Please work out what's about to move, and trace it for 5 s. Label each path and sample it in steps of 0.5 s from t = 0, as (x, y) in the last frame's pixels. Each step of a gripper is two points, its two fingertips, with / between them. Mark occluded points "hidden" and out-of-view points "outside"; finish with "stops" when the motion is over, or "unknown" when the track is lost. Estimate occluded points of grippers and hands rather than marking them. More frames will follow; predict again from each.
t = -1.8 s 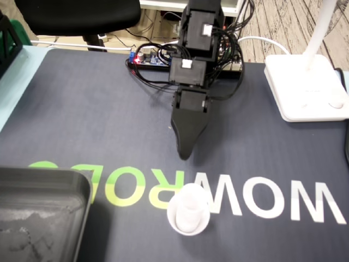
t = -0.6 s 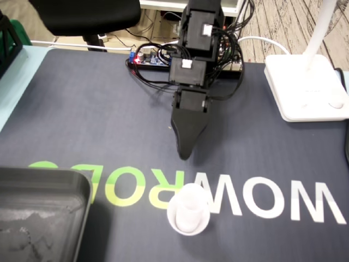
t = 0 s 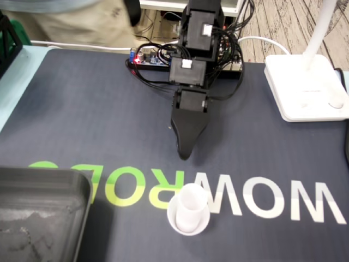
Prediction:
black robot gripper: (184, 157)/(185, 159) (184, 157)/(185, 159) (184, 157)/(185, 159) (184, 157)/(185, 159) (184, 157)/(185, 159) (184, 157)/(185, 159) (185, 158)/(186, 159) (180, 158)/(183, 160) (162, 157)/(186, 157) (173, 144)/(231, 145) (168, 169)/(230, 172)

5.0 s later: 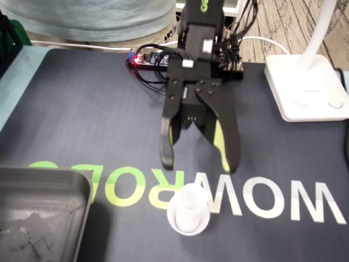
white plastic tube: (190, 207) (190, 207) (190, 207) (190, 207) (190, 207) (188, 207) (187, 209) (128, 202) (54, 194) (5, 228) hidden
black robot gripper: (168, 169)/(230, 172) (168, 190)/(227, 193) (168, 211)/(224, 214) (168, 233)/(221, 235) (171, 235)/(217, 238) (172, 236)/(204, 240) (175, 238)/(199, 242) outside outside outside outside

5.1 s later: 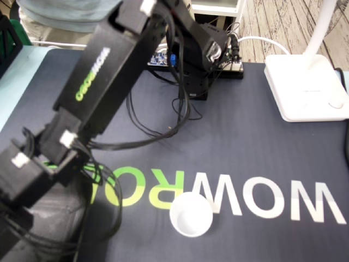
white plastic tube: hidden hidden hidden (147, 157) (171, 188) (189, 209) (195, 211) stops
black robot gripper: outside outside outside (124, 194)/(144, 191) (152, 223)/(177, 225) (173, 243)/(201, 247) (181, 245)/(212, 248) (183, 238)/(224, 242) (183, 215)/(225, 216) (181, 165)/(211, 162) (181, 159)/(188, 160)

